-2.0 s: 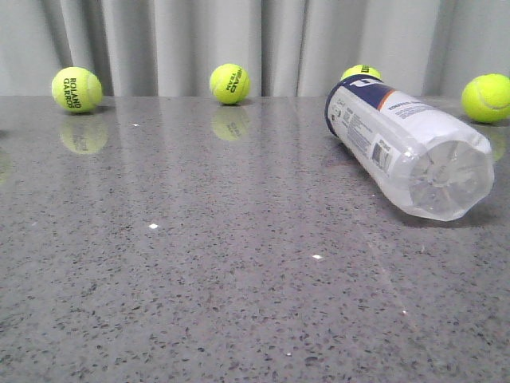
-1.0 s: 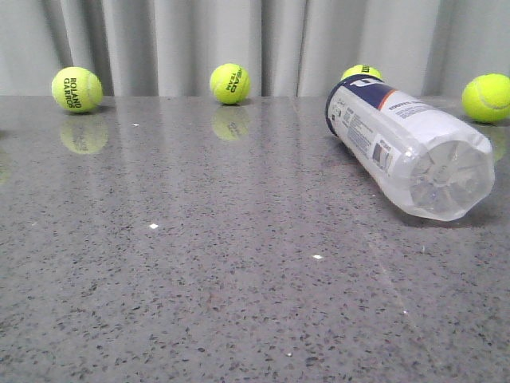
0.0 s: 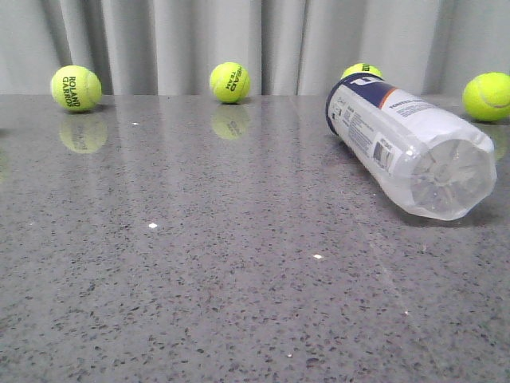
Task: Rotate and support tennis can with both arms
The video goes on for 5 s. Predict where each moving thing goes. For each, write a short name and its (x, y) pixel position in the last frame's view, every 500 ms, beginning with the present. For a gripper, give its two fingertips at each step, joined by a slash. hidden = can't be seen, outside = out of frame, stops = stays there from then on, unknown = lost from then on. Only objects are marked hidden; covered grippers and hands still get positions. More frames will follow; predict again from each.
white and blue tennis can: (405, 144) (405, 144) (405, 144) (405, 143) (406, 143) (406, 143) (403, 136) (386, 93) (329, 44) (292, 81) (254, 119)
robot's right gripper: outside outside outside outside (418, 99)/(485, 113) (390, 167)/(454, 178) (388, 181)/(444, 191) (367, 112)/(410, 114) (334, 91)/(337, 69) (296, 134)/(293, 107) (262, 187)/(260, 158)

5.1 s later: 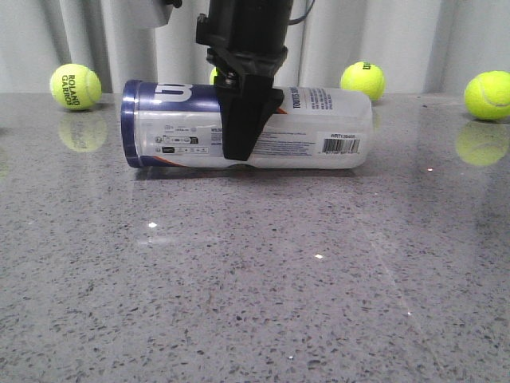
white and blue tennis can: (247, 126) (247, 127) (245, 128) (245, 120) (244, 113) stops
robot's left gripper: outside outside outside outside outside outside outside outside outside outside (17, 3)/outside
robot's right gripper: (262, 189)/(260, 160) (262, 192)/(259, 156) (259, 167)/(257, 134) (248, 56)/(284, 43) outside outside outside outside outside stops

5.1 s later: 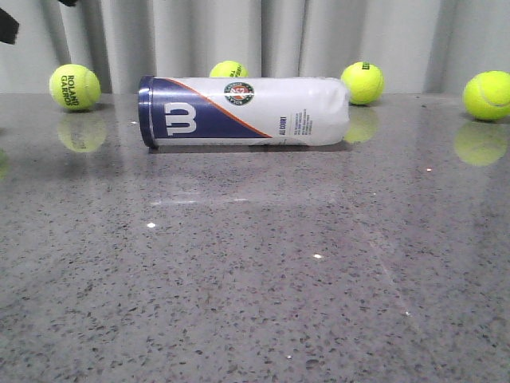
white and blue tennis can: (244, 113) (244, 113) (244, 113) (246, 110) (248, 106) (248, 86) (223, 28) (166, 0) (158, 28) (147, 57) (143, 62)
robot's left gripper: (46, 19)/outside (141, 85)/(176, 57) (177, 114)/(205, 77) (198, 123)/(223, 84) (210, 110)/(223, 88) (224, 85)/(226, 80) outside outside outside outside outside

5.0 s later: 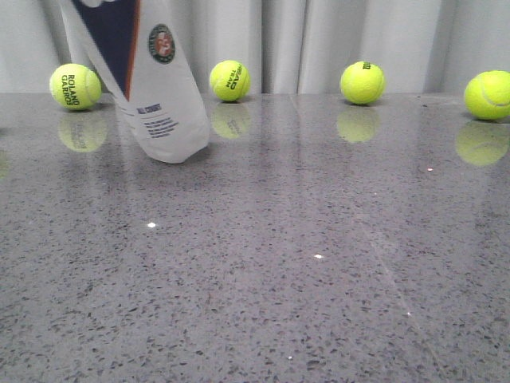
white and blue tennis can: (143, 62) (159, 58) (171, 54) stops

